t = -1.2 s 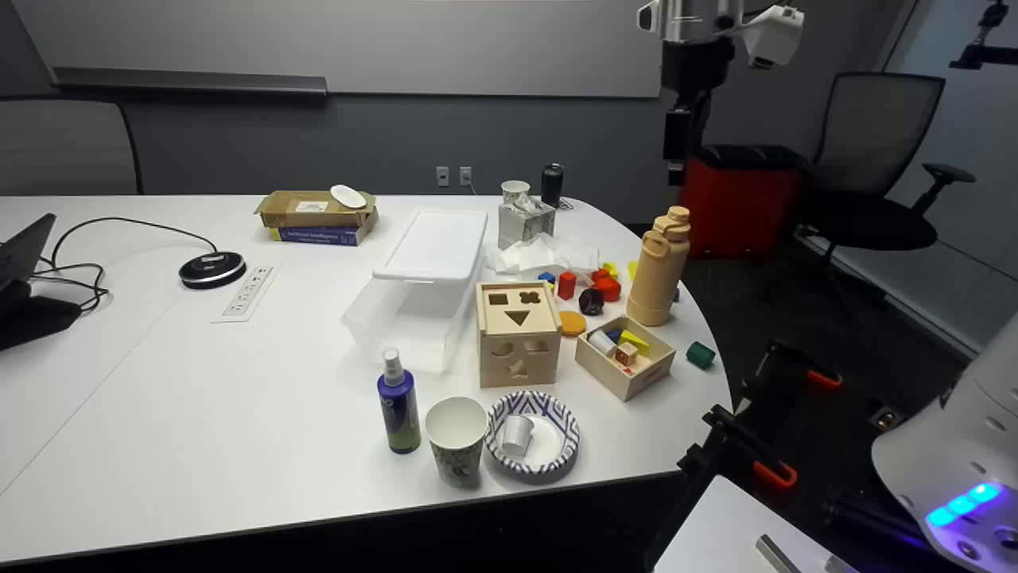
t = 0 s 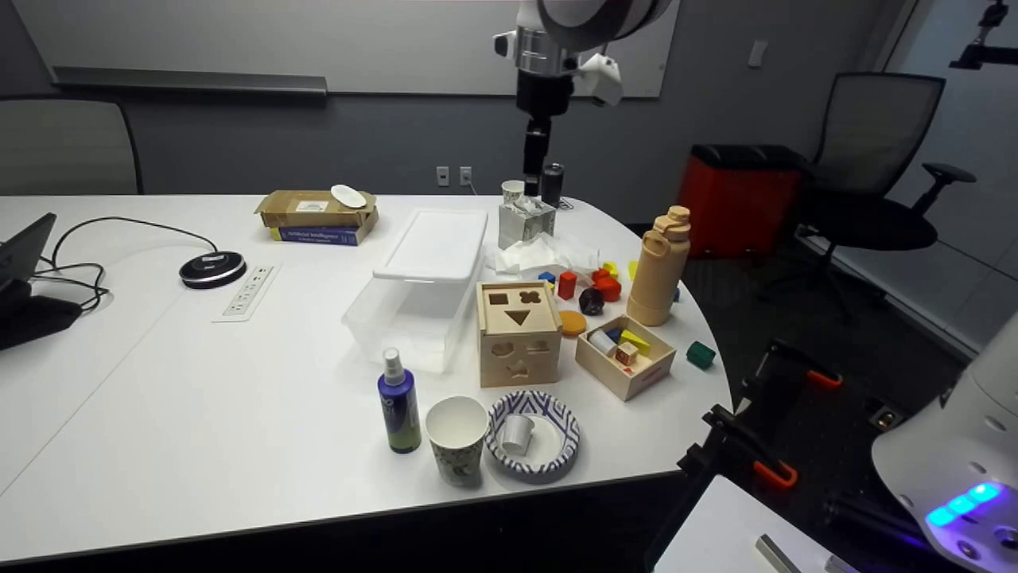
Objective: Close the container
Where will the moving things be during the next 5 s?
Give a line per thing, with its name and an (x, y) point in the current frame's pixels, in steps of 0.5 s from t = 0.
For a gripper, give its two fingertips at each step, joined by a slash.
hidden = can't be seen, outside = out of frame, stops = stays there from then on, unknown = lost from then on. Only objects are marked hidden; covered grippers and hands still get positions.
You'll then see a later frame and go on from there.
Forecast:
white plastic lid: (434, 245) (434, 245) (434, 245) (434, 245) (433, 251) (429, 261) (425, 268) (422, 275) stops
gripper: (535, 168)/(531, 193) (462, 206)/(461, 228) (434, 240)/(430, 261) (427, 262)/(422, 284) (427, 278)/(423, 300) (423, 295)/(420, 315) (422, 304)/(421, 324) (418, 316)/(416, 335) (413, 323)/(411, 341) (410, 323)/(406, 339) (404, 313)/(400, 326)

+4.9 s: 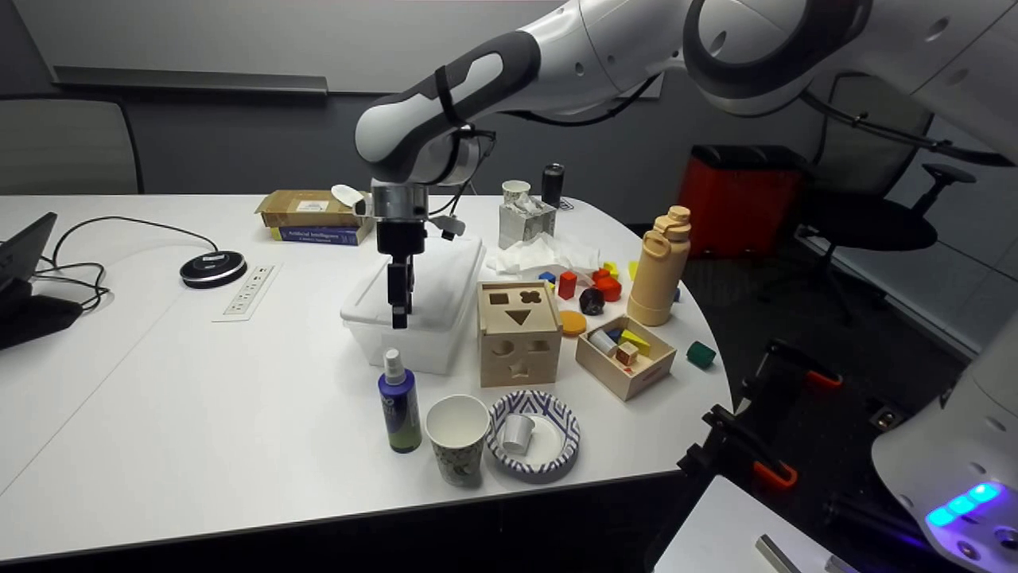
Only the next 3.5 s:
gripper: (405, 314)/(401, 328) (402, 309)/(398, 323) (404, 309)/(400, 323) (408, 315)/(404, 330) (407, 324)/(403, 340) (400, 315)/(395, 331) (371, 261)/(364, 283) (388, 238)/(381, 261)

